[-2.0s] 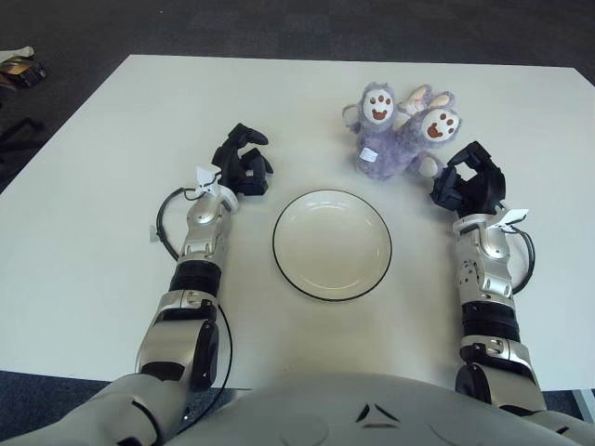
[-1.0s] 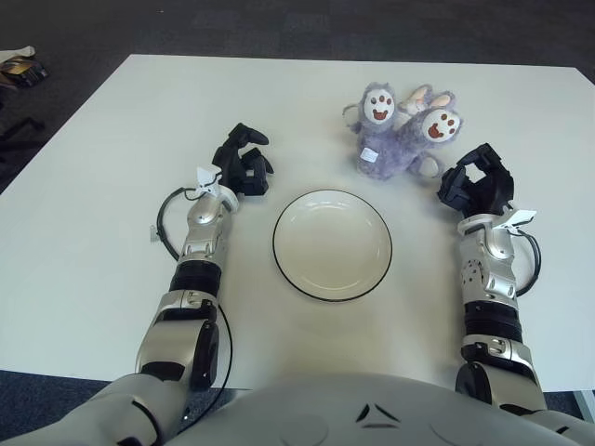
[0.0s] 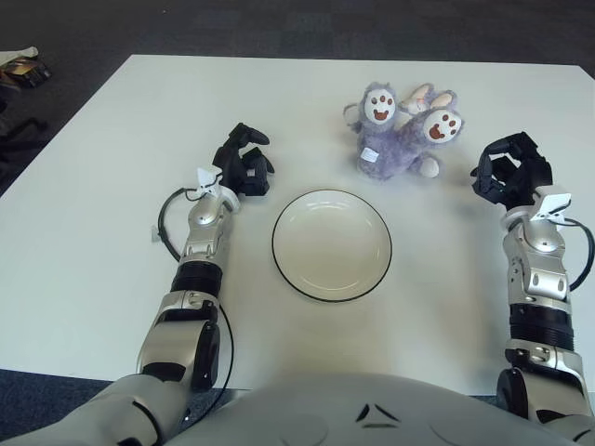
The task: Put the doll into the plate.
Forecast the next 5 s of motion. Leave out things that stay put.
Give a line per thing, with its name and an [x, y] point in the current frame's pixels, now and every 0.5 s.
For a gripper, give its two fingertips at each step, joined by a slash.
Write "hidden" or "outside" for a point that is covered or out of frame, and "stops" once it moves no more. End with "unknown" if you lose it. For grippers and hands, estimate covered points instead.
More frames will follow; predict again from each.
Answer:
purple plush rabbit: [402, 133] [402, 133] [402, 133] [402, 133] [401, 133] [400, 133] [399, 133] [398, 133] [396, 133] [394, 133] [388, 131]
right gripper: [484, 155]/[485, 151] [476, 151]/[486, 121] [466, 149]/[484, 93] [455, 158]/[462, 95] [440, 156]/[438, 90] [430, 158]/[420, 91] [420, 161]/[402, 92] [411, 165]/[392, 97] [403, 169]/[388, 101] [394, 168]/[382, 100] [379, 161]/[368, 97]

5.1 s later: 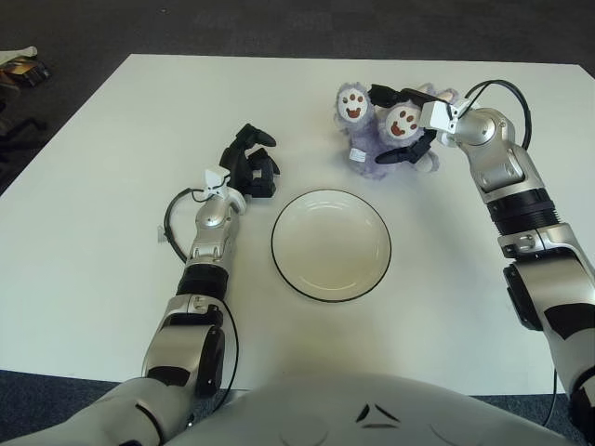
purple plush rabbit: [387, 131] [382, 128] [380, 127] [380, 127] [382, 128] [384, 132] [385, 137] [388, 140] [392, 142] [396, 144] [400, 144]
right gripper: [376, 160]/[365, 97] [360, 150]/[350, 92] [356, 146]/[346, 89] [357, 147]/[347, 90] [360, 150]/[351, 95] [371, 157]/[359, 105] [380, 160]/[366, 112] [382, 159]/[371, 115] [381, 156]/[376, 116] [381, 154]/[382, 117] [382, 149]/[387, 114]

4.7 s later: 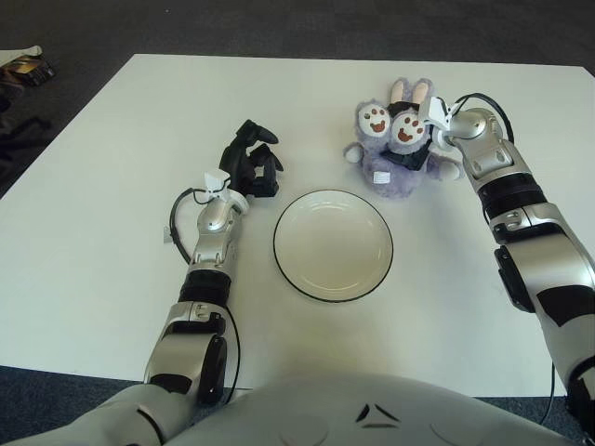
purple plush rabbit: [398, 145] [401, 143] [403, 139] [403, 136] [400, 132] [394, 127] [388, 125] [379, 123] [375, 123] [371, 124] [368, 126]
left gripper: [270, 155]/[278, 142] [270, 155]/[277, 141] [270, 155]/[277, 141] [268, 155]/[276, 142] [264, 154]/[272, 141] [258, 151]/[264, 139] [249, 147]/[252, 136] [248, 143]/[250, 133] [248, 141]/[249, 130] [247, 138]/[248, 128] [247, 135]/[247, 125]
right gripper: [380, 153]/[384, 117] [383, 146]/[390, 111] [388, 138]/[396, 105] [389, 133]/[398, 100] [387, 129]/[392, 94] [379, 128]/[376, 86] [375, 126]/[362, 82] [368, 128]/[351, 79] [364, 130]/[345, 79] [359, 131]/[339, 78] [355, 134]/[335, 80]

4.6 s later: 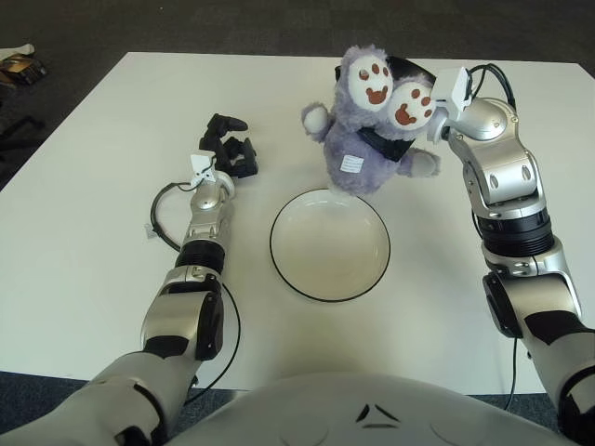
purple plush rabbit: [370, 124] [367, 127] [364, 130] [360, 132] [354, 133] [348, 140] [341, 151] [338, 158] [335, 164] [342, 169] [349, 173]
left gripper: [247, 138]/[247, 127] [247, 135]/[247, 125] [247, 132]/[247, 123] [246, 130]/[246, 121] [240, 128]/[240, 120] [218, 131]/[215, 123] [207, 135]/[203, 127] [202, 137]/[198, 129] [197, 139]/[193, 132] [195, 140]/[191, 132] [191, 139]/[188, 131]
right gripper: [358, 131]/[337, 78] [355, 135]/[334, 80] [352, 138]/[331, 83] [349, 141]/[328, 85] [345, 144]/[322, 90] [343, 152]/[312, 109] [342, 164]/[307, 133] [344, 171]/[303, 145] [346, 178]/[300, 157] [352, 184]/[308, 162] [359, 189]/[316, 165]

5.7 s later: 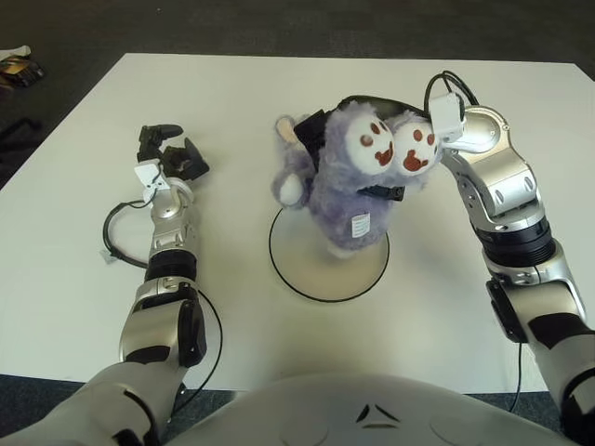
purple plush rabbit: [350, 174] [342, 175] [342, 189] [344, 206] [345, 223] [338, 230] [328, 235] stops
right gripper: [358, 190]/[315, 166] [340, 194]/[301, 169] [357, 189]/[305, 159] [382, 182]/[313, 147] [407, 174]/[321, 135] [415, 172]/[322, 134] [418, 171]/[321, 134] [414, 161]/[326, 121] [406, 145]/[334, 99] [398, 130]/[343, 76] [386, 120]/[351, 65]

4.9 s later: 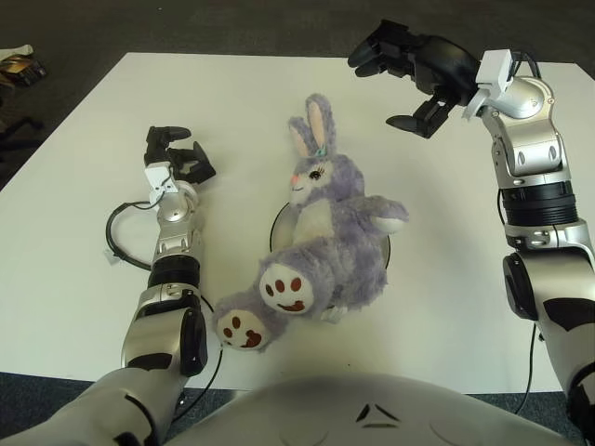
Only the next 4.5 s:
left gripper: [195, 141]/[192, 133] [195, 141]/[192, 134] [201, 141]/[198, 133] [216, 144]/[214, 134] [230, 146]/[232, 135] [249, 142]/[253, 132] [263, 133]/[269, 125] stops
right gripper: [387, 121]/[349, 63] [385, 118]/[362, 73] [383, 110]/[375, 74] [389, 109]/[382, 83] [400, 119]/[390, 99] [414, 128]/[407, 116] [438, 134]/[435, 127] [452, 139]/[451, 134] [460, 145]/[460, 139] [462, 147]/[461, 142]

